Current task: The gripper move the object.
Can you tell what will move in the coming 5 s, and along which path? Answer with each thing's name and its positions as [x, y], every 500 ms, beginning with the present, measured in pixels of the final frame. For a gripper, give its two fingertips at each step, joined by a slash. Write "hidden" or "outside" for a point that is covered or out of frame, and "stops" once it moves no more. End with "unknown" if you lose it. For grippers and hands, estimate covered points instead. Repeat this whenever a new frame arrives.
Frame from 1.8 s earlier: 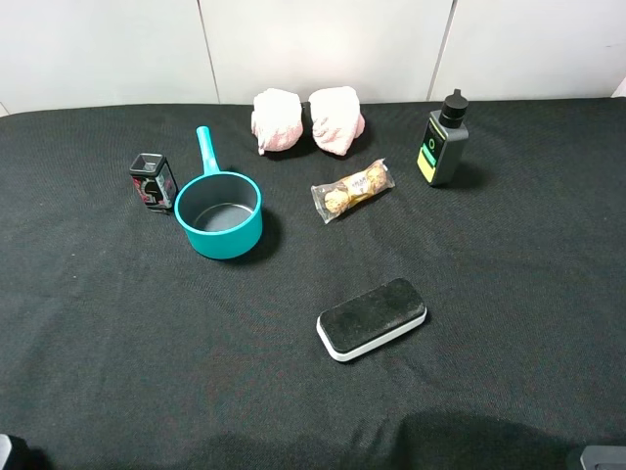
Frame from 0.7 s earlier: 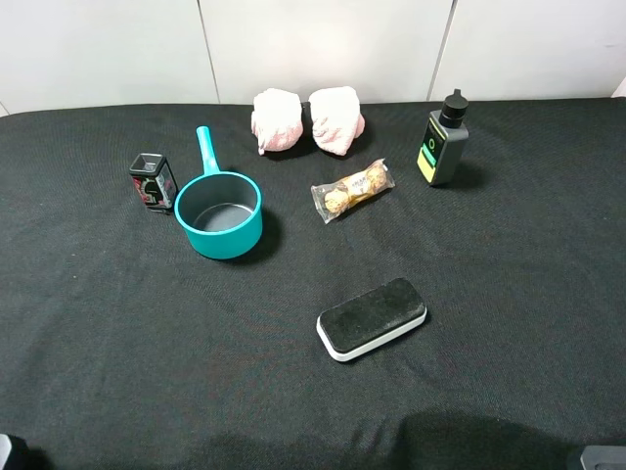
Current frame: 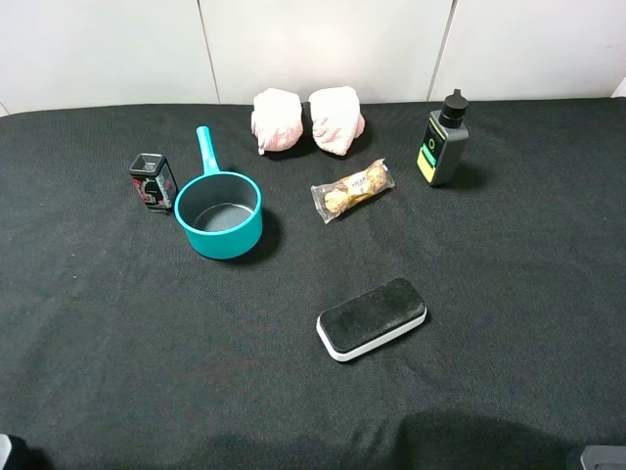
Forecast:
black robot gripper: outside outside [583, 211]/[624, 213] [569, 173]/[624, 175] [557, 133]/[624, 132] [548, 93]/[624, 87] [531, 64]/[615, 55] [495, 44]/[574, 33] [474, 70]/[546, 60] [449, 84]/[515, 72] [435, 105]/[496, 94]

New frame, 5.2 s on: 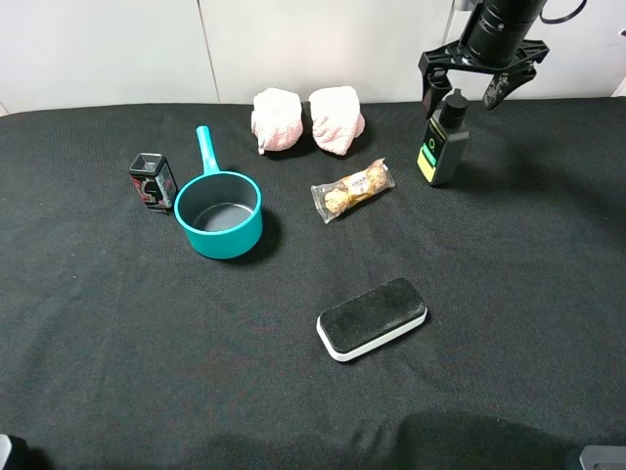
dark pump bottle with green label: [443, 143] [443, 143] [443, 143] [443, 143] [443, 143] [443, 143] [443, 143] [445, 142] [446, 141] [458, 131] [457, 109]
black robot gripper: [428, 116]/[488, 105] [424, 132]/[483, 121] [422, 140]/[480, 128] [422, 148]/[478, 135] [422, 147]/[478, 134] [422, 147]/[478, 134] [428, 147]/[472, 135] [435, 148]/[459, 136] [436, 147]/[460, 135] [447, 136]/[471, 125] [445, 115]/[470, 103]

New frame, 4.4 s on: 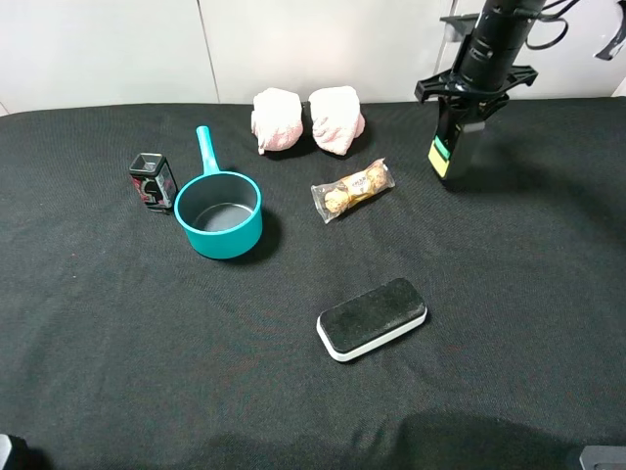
dark pump bottle with green label: [458, 133] [457, 111] [456, 89] [456, 67] [403, 79] [345, 95] [274, 128] [214, 170] [180, 201] [183, 211] [185, 231]
black robot gripper: [447, 139]/[471, 127] [445, 118]/[470, 105] [444, 97]/[468, 83] [442, 75]/[467, 62] [389, 89]/[413, 73] [332, 106]/[356, 88] [262, 142]/[284, 119] [204, 186]/[224, 158] [172, 220]/[189, 190] [176, 230]/[192, 200] [179, 249]/[194, 221]

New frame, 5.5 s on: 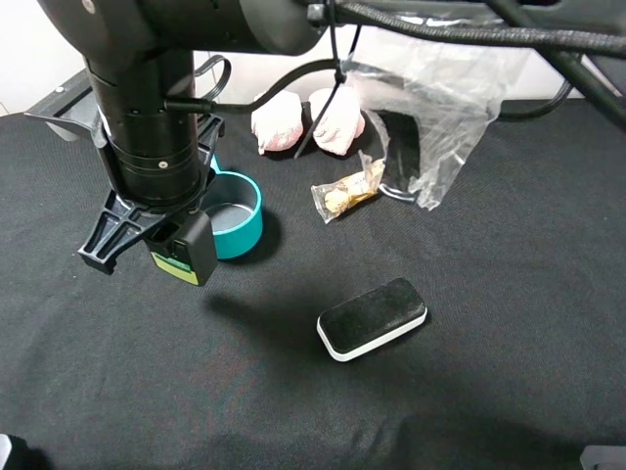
dark pump bottle with green label: [176, 232] [177, 235] [186, 248] [188, 241] [193, 245] [198, 251] [201, 255] stops
black robot gripper: [171, 251]/[185, 221] [172, 253]/[186, 224] [180, 264]/[195, 237] [183, 258]/[197, 230] [188, 261]/[201, 234] [193, 267]/[206, 241] [196, 270]/[208, 245] [193, 272]/[207, 245] [173, 286]/[220, 221] [167, 288]/[219, 218] [159, 247]/[214, 178]

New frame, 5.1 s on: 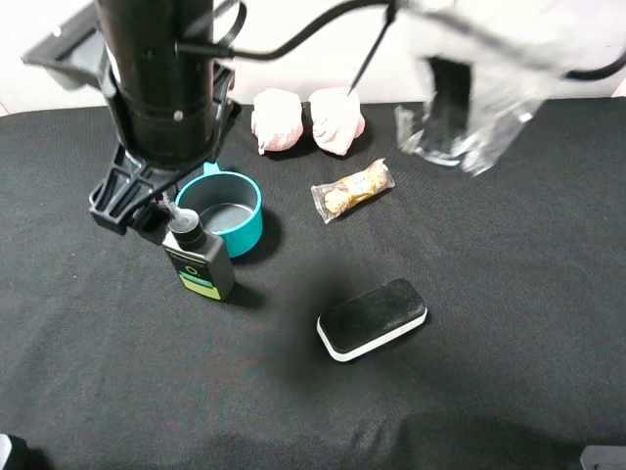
black robot gripper: [156, 237]/[213, 167] [165, 203]/[224, 120] [267, 119]/[333, 67] [420, 39]/[495, 16] [530, 21]/[603, 12] [587, 51]/[624, 45] outside outside outside outside outside

